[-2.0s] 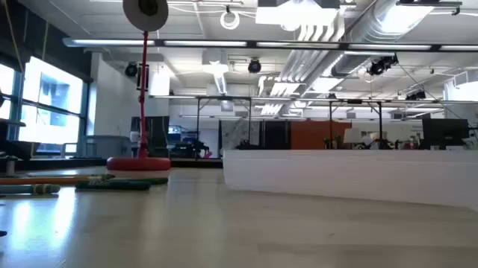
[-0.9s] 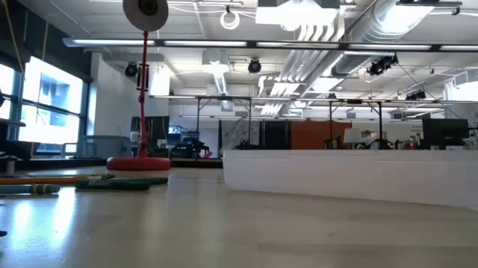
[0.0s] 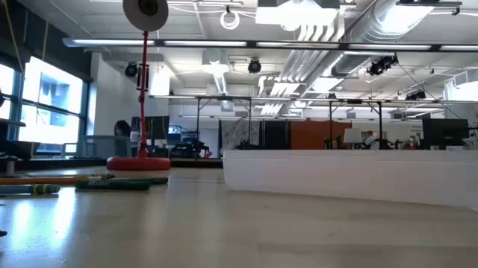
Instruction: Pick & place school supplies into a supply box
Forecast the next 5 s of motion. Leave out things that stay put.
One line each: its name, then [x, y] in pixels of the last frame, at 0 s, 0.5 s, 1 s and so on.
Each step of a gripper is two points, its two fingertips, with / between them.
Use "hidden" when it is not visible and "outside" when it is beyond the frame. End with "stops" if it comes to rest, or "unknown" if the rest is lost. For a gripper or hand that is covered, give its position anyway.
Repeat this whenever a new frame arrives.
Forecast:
robot's left gripper: outside outside outside outside outside outside outside outside outside outside [157, 13]/[159, 3]

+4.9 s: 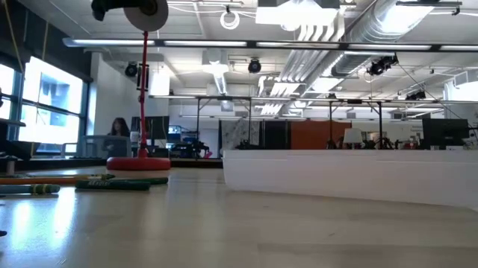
dark pen: [39, 176] [39, 176] [39, 176] [39, 176] [39, 176] [39, 176] [40, 176] [54, 167] [120, 122] [166, 135] [208, 162]
green crayon: [88, 177] [88, 177] [88, 177] [88, 177] [88, 177] [89, 177] [96, 178] [102, 179] stops
robot's left gripper: [151, 7]/outside [134, 74]/[134, 62] [61, 139]/[58, 134] [38, 149]/[34, 149] [38, 151]/[36, 151] [37, 167]/[36, 168] [40, 179]/[39, 181] [57, 179]/[57, 179] [114, 133]/[114, 133] [198, 36]/[198, 36] [202, 83]/[200, 79]

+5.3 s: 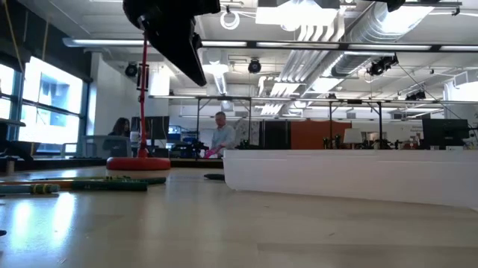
dark pen: [233, 179] [242, 178] [245, 178] [248, 177] hidden hidden hidden [258, 119] [284, 104] hidden hidden
robot's left gripper: [204, 84]/[202, 82] [189, 76]/[187, 73] [219, 118]/[218, 117] [253, 149]/[251, 149] [247, 176]/[245, 176] [248, 185]/[247, 185] [252, 163]/[251, 163] [256, 114]/[254, 112] [280, 100]/[279, 99] [327, 135]/[327, 135] [321, 156]/[321, 157]

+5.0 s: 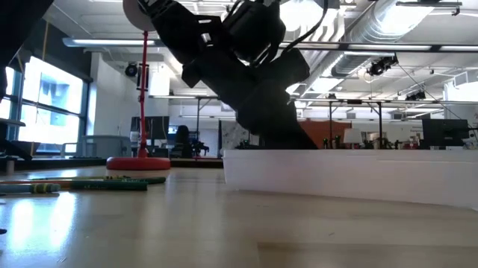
dark pen: hidden [267, 177] [254, 173] [254, 177] stops
translucent white box: [355, 176] [317, 170] [288, 162] [278, 167] stops
orange box: hidden [388, 171] [356, 160] [342, 169] stops
yellow pencil: hidden [467, 185] [467, 185] [467, 185] [467, 185] [467, 185] [469, 185] hidden [463, 191] [363, 123] [281, 123]
robot's left gripper: [321, 156]/[321, 157] [302, 159]/[304, 163] [271, 171]/[273, 173] [264, 163]/[269, 164] [273, 133]/[277, 132] [272, 82]/[276, 78] [265, 56]/[269, 51] [264, 56]/[268, 50] [249, 25]/[251, 19] outside outside
robot's right gripper: outside outside outside outside [357, 67]/[352, 72] [475, 107]/[454, 112] outside outside outside/[471, 223] [317, 81]/[317, 81] [244, 128]/[244, 128]

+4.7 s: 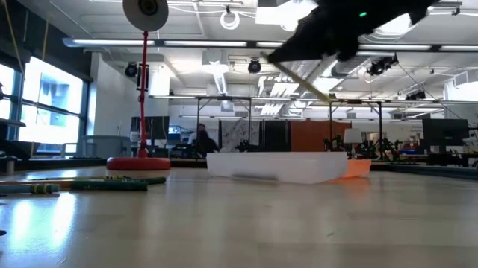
yellow pencil: [296, 77] [270, 153] [265, 175] stops
green marker: [136, 182] [136, 182] [136, 182] [136, 182] [138, 182] [146, 182] [174, 172] [231, 133] [263, 153] [266, 171] [266, 173]
robot's left gripper: outside [197, 2]/outside [155, 53]/[158, 48] [142, 73]/[147, 70] [151, 57]/[155, 53] [151, 57]/[154, 53] [151, 56]/[155, 52] [146, 58]/[150, 52] [148, 59]/[152, 53] [124, 91]/[127, 86] [88, 145]/[87, 140]
robot's right gripper: [263, 65]/[263, 64] [241, 144]/[243, 144] [235, 131]/[238, 130] [195, 84]/[191, 84] [153, 161]/[148, 157] [141, 196]/[136, 191] [158, 195]/[157, 194] [223, 128]/[222, 128] [256, 147]/[256, 147] [259, 170]/[259, 169] [231, 143]/[231, 141]

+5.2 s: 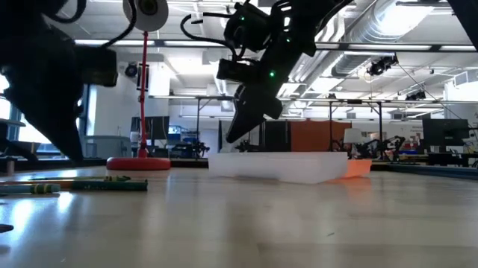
green crayon: [102, 179] [104, 178] [107, 178] [108, 177] [108, 177] [124, 170] [205, 122] [251, 141] [262, 165] [260, 175] [260, 175]
dark green crayon: [70, 180] [80, 180] [84, 179] [85, 179] [85, 179] [88, 178] [75, 179] [67, 179] stops
robot's left gripper: [76, 160]/[74, 157] [86, 176]/[86, 177] [114, 176]/[115, 179] [129, 185]/[132, 188] [116, 193]/[119, 196] [143, 177]/[144, 178] [234, 119]/[235, 119] [271, 149]/[272, 149] [260, 137]/[261, 138] [148, 100]/[145, 99] [83, 124]/[76, 121]
robot's right gripper: [229, 141]/[229, 139] [226, 140]/[226, 138] [225, 140]/[225, 138] [224, 140]/[224, 138] [223, 139]/[223, 137] [229, 143]/[228, 142] [275, 84]/[272, 85] [297, 67]/[294, 70] [288, 47]/[285, 52] [286, 47]/[283, 52] [284, 48]/[281, 51]

